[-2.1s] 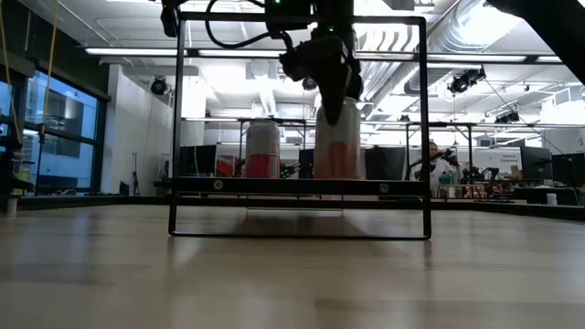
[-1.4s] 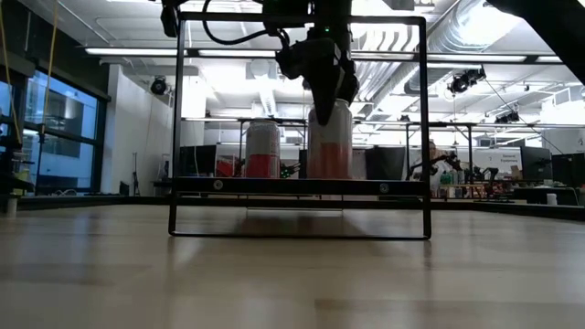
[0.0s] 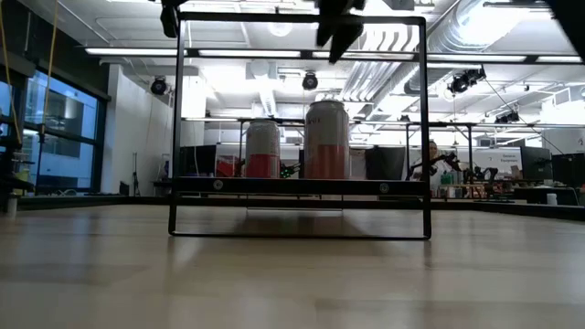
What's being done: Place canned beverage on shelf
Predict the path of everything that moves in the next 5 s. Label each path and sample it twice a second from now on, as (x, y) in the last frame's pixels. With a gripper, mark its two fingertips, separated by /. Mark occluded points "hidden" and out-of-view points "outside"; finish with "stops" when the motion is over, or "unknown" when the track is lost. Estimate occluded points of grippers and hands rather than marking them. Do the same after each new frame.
white and orange can: (326, 143) (326, 143) (326, 143) (326, 143) (326, 143) (323, 145) (315, 149) (310, 151) stops
robot's right gripper: (325, 46)/(336, 61) (372, 4)/(388, 53) (363, 55)/(387, 102) (348, 117)/(350, 119) (345, 134)/(345, 134) (330, 143)/(330, 143) (325, 136)/(325, 136) (325, 138)/(325, 138) (317, 146)/(317, 146) (329, 158)/(329, 158) (331, 157)/(331, 157)

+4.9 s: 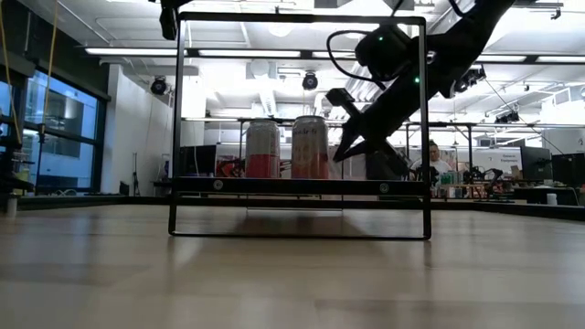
white and orange can: (310, 151) (305, 150) (303, 150) (303, 150) (303, 150) (305, 152) (305, 154) (305, 154) (305, 154) (298, 153) (298, 153)
robot's right gripper: (335, 160)/(335, 160) (327, 158)/(327, 158) (318, 149)/(318, 149) (303, 140)/(303, 140) (301, 147)/(301, 147) (291, 144)/(291, 144) (302, 143)/(302, 143) (338, 148)/(338, 148) (325, 143)/(325, 143) stops

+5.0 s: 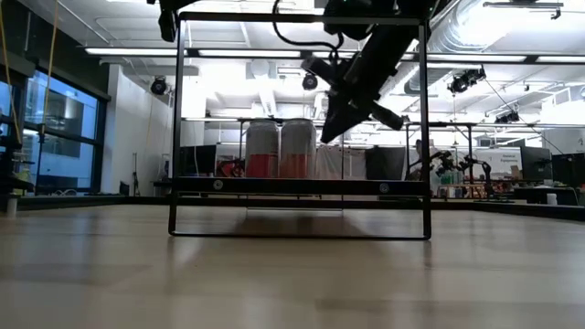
robot's left gripper: outside outside outside outside outside outside outside outside (220, 6)/outside (220, 9)/outside (208, 14)/outside
robot's right gripper: (324, 142)/(324, 142) (301, 145)/(301, 145) (299, 142)/(299, 142) (311, 123)/(311, 123) (380, 53)/(380, 53) outside outside stops

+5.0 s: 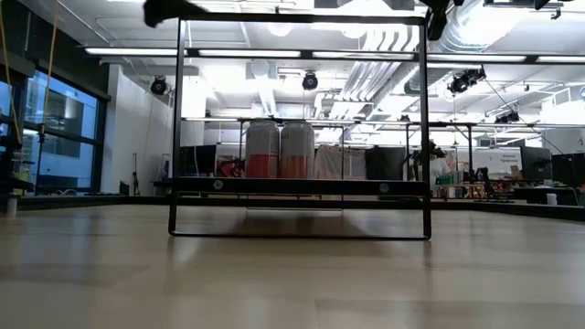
robot's left gripper: (208, 14)/outside (41, 22)/outside outside outside outside outside outside outside outside outside outside
robot's right gripper: outside outside (389, 2)/(389, 2) (389, 2)/(389, 2) (389, 2)/(389, 2) (389, 3)/(389, 3) (389, 5)/(389, 5) (389, 9)/(389, 9) (389, 11)/(389, 11) stops

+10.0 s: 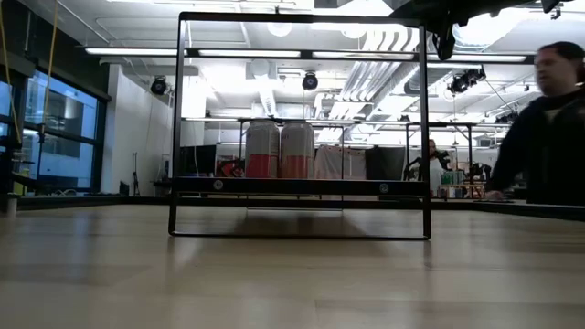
slim blue and silver can: hidden hidden hidden (44, 29) (133, 1) hidden (273, 103) (272, 116) (273, 125) (279, 132) (280, 133)
robot's left gripper: outside outside outside (15, 9)/outside outside outside (262, 80)/(273, 69) (263, 113)/(272, 106) (265, 125)/(272, 120) (274, 130)/(281, 126) (274, 130)/(281, 126)
robot's right gripper: (389, 20)/(389, 20) (389, 20)/(389, 20) (389, 21)/(389, 21) (388, 20)/(388, 20) outside outside outside (373, 8)/(373, 8) (347, 59)/(347, 59) (336, 117)/(336, 117) (328, 116)/(328, 116)

